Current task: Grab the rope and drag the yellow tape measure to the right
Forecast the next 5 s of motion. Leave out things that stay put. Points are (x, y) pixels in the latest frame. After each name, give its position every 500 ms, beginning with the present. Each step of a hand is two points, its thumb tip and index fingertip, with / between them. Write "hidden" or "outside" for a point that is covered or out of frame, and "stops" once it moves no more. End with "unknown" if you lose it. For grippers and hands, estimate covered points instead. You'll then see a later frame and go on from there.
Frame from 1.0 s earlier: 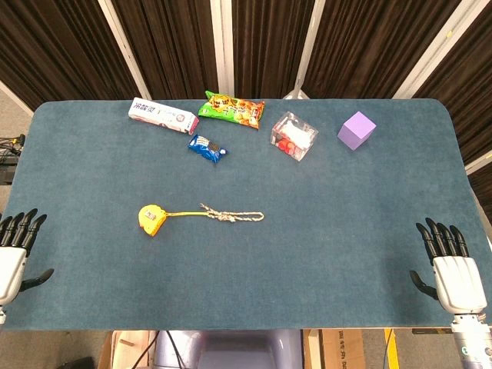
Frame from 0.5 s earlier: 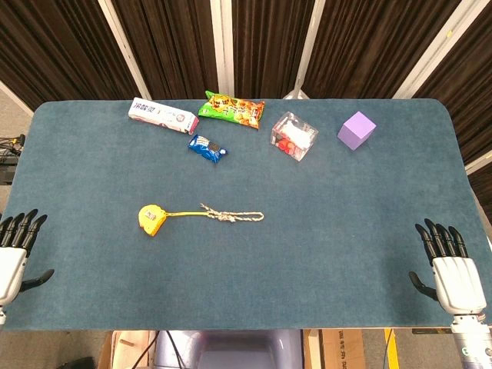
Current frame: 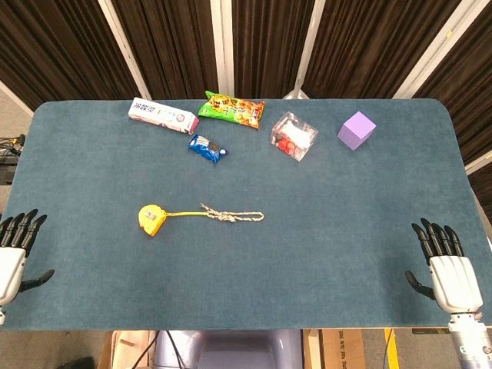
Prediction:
yellow tape measure: (153, 219) (153, 219) (153, 219) (153, 219) (153, 219) (153, 219) (153, 219) (153, 219) (155, 219) (179, 219) (232, 219)
knotted beige rope: (231, 215) (231, 215) (231, 215) (231, 215) (231, 215) (231, 215) (231, 215) (231, 216) (234, 215) (259, 210) (311, 201)
left robot hand: (53, 271)/(46, 216) (52, 270)/(44, 215) (53, 269)/(42, 213) (51, 268)/(39, 212) (48, 267)/(36, 211) (48, 267)/(35, 211) (48, 267)/(35, 211) (48, 266)/(34, 211) (48, 266)/(35, 211) stops
right robot hand: (407, 272)/(413, 224) (373, 252)/(373, 208) (314, 231)/(311, 206) (279, 226)/(276, 209) (263, 227)/(264, 215) (258, 227)/(258, 217) (256, 224)/(257, 217) (256, 222)/(257, 218) (261, 221)/(262, 216) (289, 214)/(289, 209) (341, 203)/(342, 198)

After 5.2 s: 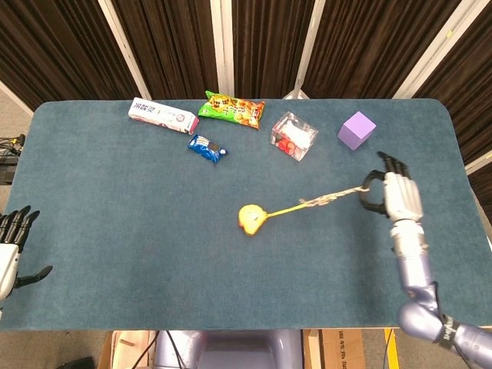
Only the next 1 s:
yellow tape measure: (253, 218) (325, 211) (346, 209)
knotted beige rope: (332, 197) (406, 183) (417, 204)
right robot hand: (362, 199)/(363, 194) (434, 184)/(435, 179) (447, 186)/(470, 156)

